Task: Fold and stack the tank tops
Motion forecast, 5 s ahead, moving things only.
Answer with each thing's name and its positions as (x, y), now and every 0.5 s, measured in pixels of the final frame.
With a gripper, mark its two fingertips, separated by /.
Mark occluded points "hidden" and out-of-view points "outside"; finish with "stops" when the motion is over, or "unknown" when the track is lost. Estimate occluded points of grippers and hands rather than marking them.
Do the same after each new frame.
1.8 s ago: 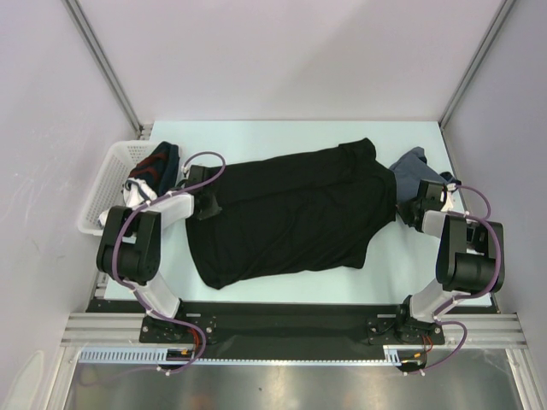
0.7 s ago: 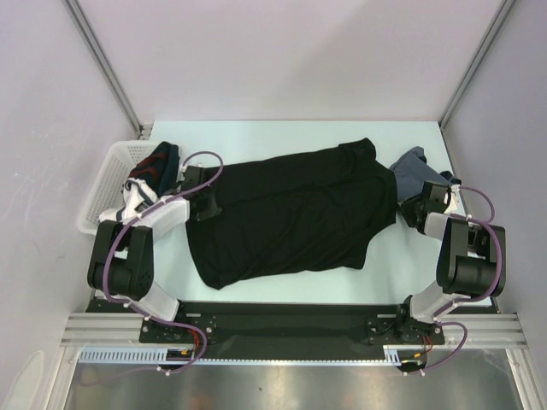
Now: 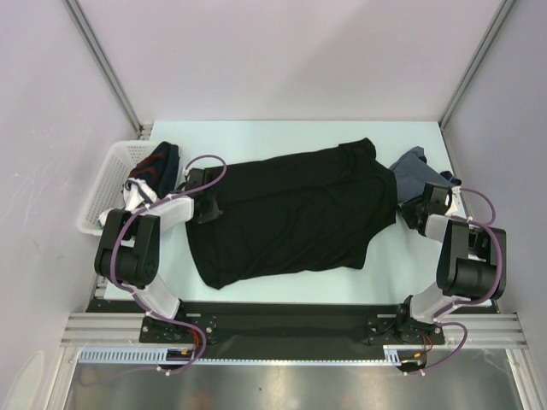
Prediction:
folded blue tank top: (421, 179) (421, 179) (421, 176) (422, 171) (423, 169) stops
robot's left gripper: (214, 218)/(215, 217) (206, 215)/(206, 215) (196, 221)/(196, 221) (194, 218)/(194, 218) (194, 218)/(194, 218) (196, 219)/(196, 219) (197, 220)/(198, 220) (202, 205)/(203, 205) (221, 192)/(223, 191) (191, 213)/(216, 203) (193, 240)/(215, 230)
robot's right gripper: (401, 205)/(405, 214) (401, 201)/(407, 215) (406, 192)/(412, 209) (417, 185)/(422, 204) (391, 183)/(397, 198) (394, 164)/(400, 181) (375, 166)/(387, 183) (378, 190)/(378, 190) (392, 200)/(398, 208) (389, 193)/(408, 210) (350, 252)/(362, 258)

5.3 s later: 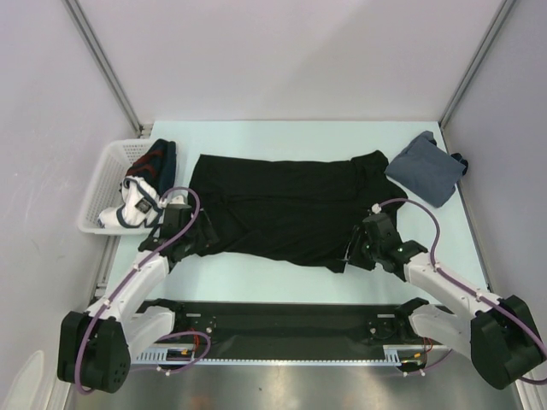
black tank top: (294, 208) (294, 208) (294, 208) (294, 208) (295, 208) (295, 210) (296, 211) (294, 218) stops
robot's left gripper: (197, 246)/(218, 236) (203, 244)/(212, 239) (200, 248)/(210, 243) (201, 248)/(212, 242) (210, 251)/(210, 251) (204, 229)/(204, 229) (185, 245)/(185, 245) (179, 263)/(180, 260) (188, 258)/(194, 250) (205, 273)/(214, 266) (213, 276)/(218, 272)
robot's right gripper: (339, 257)/(348, 261) (353, 259)/(353, 259) (354, 263)/(354, 263) (356, 262)/(356, 262) (358, 262)/(358, 262) (368, 230)/(368, 230) (377, 251)/(377, 251) (385, 266)/(385, 266) (379, 254)/(379, 254) (377, 250)/(377, 250) (377, 249)/(377, 249)

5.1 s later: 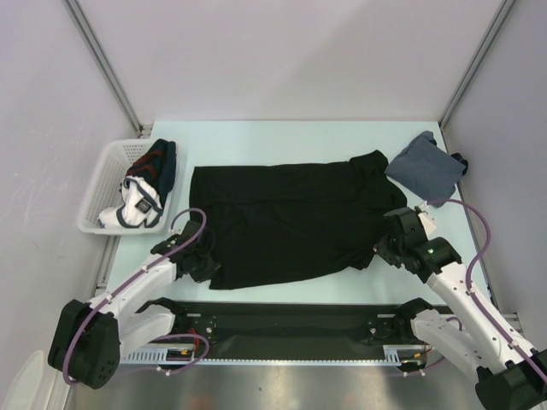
black tank top: (294, 220) (294, 220) (294, 220) (295, 220) (295, 222) (293, 218) (292, 210) (292, 205) stops
robot's left gripper: (216, 275)/(216, 275) (212, 277)/(214, 276) (215, 278)/(215, 278) (209, 273)/(209, 273) (198, 276)/(198, 276) (197, 267)/(197, 267) (195, 231)/(195, 231) (192, 206)/(192, 206) (191, 196)/(191, 196) (187, 191)/(197, 181) (197, 201)/(214, 191)
robot's right gripper: (377, 249)/(377, 249) (378, 250)/(378, 250) (379, 252)/(379, 252) (382, 255)/(382, 255) (387, 263)/(387, 263) (383, 240)/(383, 240) (375, 197)/(375, 197) (368, 182)/(368, 182) (363, 175)/(363, 175) (353, 177)/(369, 185) (365, 207)/(388, 221)

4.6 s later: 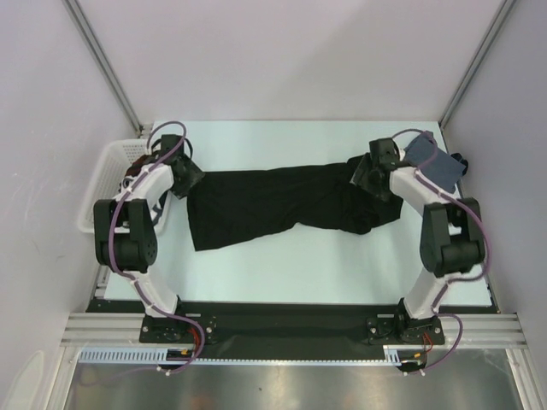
robot's left gripper: (188, 193)/(201, 182) (198, 203)/(215, 194) (202, 204)/(214, 199) (211, 203)/(211, 203) (238, 251)/(238, 251) (270, 270)/(273, 269) (268, 285)/(292, 280) (239, 278)/(265, 273) (229, 255)/(255, 251) (242, 258)/(266, 262) (293, 276)/(311, 288)
robot's right gripper: (356, 185)/(374, 194) (366, 214)/(389, 229) (365, 225)/(383, 241) (361, 200)/(376, 215) (340, 176)/(344, 180) (315, 144)/(316, 145) (315, 128)/(331, 138) (321, 107)/(338, 112) (328, 175)/(345, 184) (320, 179)/(330, 188) (322, 173)/(330, 180)

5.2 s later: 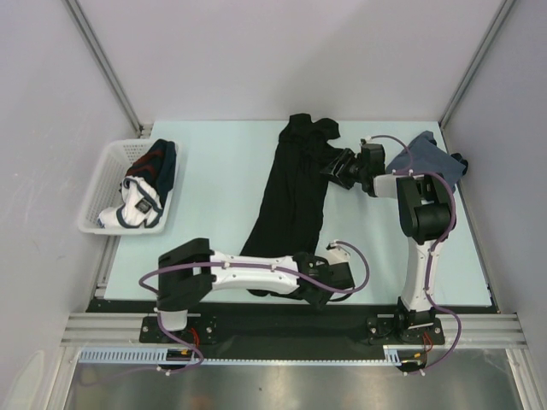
black tank top: (294, 209) (294, 209) (294, 217) (296, 221) (297, 222) (297, 222) (297, 222) (297, 222) (297, 222) (301, 218) (309, 209)
robot's left gripper: (300, 285)/(317, 298) (302, 290)/(308, 294) (313, 303)/(313, 303) (311, 324)/(311, 324) (312, 331)/(312, 331) (309, 313)/(329, 332) (278, 233)/(302, 239) (241, 236)/(260, 235) (241, 246)/(253, 245) (257, 240)/(261, 239) (259, 240)/(272, 238)
robot's right gripper: (323, 171)/(331, 179) (324, 171)/(332, 178) (322, 164)/(330, 171) (326, 146)/(333, 153) (327, 132)/(331, 137) (329, 121)/(340, 133) (349, 125)/(365, 137) (337, 179)/(349, 188) (327, 169)/(339, 174) (332, 157)/(332, 157) (339, 142)/(354, 149)

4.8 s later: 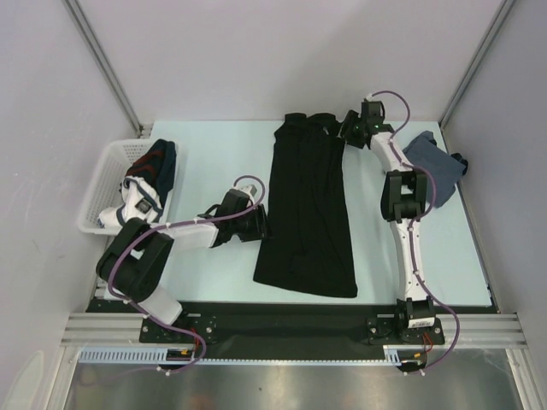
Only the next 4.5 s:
robot's left gripper: (263, 237)/(274, 235) (250, 255)/(266, 254) (276, 259)/(284, 261) (295, 263)/(302, 265) (299, 266)/(299, 266) (288, 273)/(288, 273) (269, 279)/(283, 282) (252, 262)/(268, 263) (247, 275)/(260, 277) (254, 278)/(254, 278)
robot's right gripper: (336, 138)/(347, 144) (340, 170)/(356, 178) (349, 218)/(364, 223) (350, 232)/(366, 237) (349, 234)/(365, 239) (339, 251)/(357, 256) (336, 266)/(354, 272) (336, 289)/(351, 293) (342, 302)/(347, 303) (343, 293)/(343, 293)

